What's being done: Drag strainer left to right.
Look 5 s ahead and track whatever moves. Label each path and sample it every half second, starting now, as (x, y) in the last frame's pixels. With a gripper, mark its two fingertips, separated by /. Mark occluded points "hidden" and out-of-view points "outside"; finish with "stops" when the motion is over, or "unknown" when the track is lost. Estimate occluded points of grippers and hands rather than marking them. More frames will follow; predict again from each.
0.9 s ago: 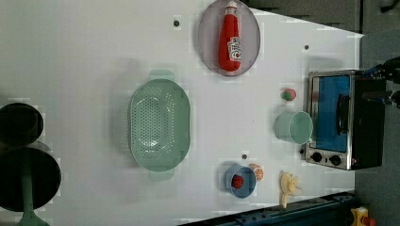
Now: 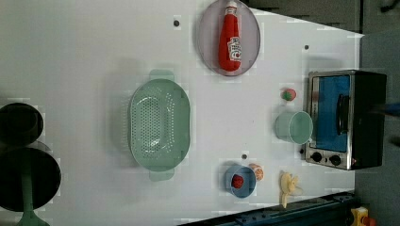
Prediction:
green oval strainer: (159, 125) (159, 125) (159, 125) (159, 125) (160, 125) (167, 124) (185, 122) (212, 121) (235, 119) (251, 121) (262, 119)
black robot gripper: (371, 107)/(369, 111) (262, 114)/(276, 137) (194, 111)/(208, 143) (167, 113)/(175, 144) (165, 114)/(171, 143) (175, 109)/(180, 137) (190, 108)/(193, 136) (215, 108)/(216, 134) (235, 107)/(237, 131) (248, 110)/(250, 133) (261, 105)/(263, 130)

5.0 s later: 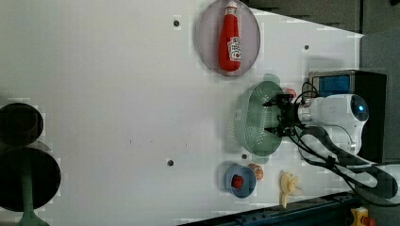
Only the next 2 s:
black robot gripper: (262, 105)/(264, 129) (274, 101)/(276, 126) outside outside outside

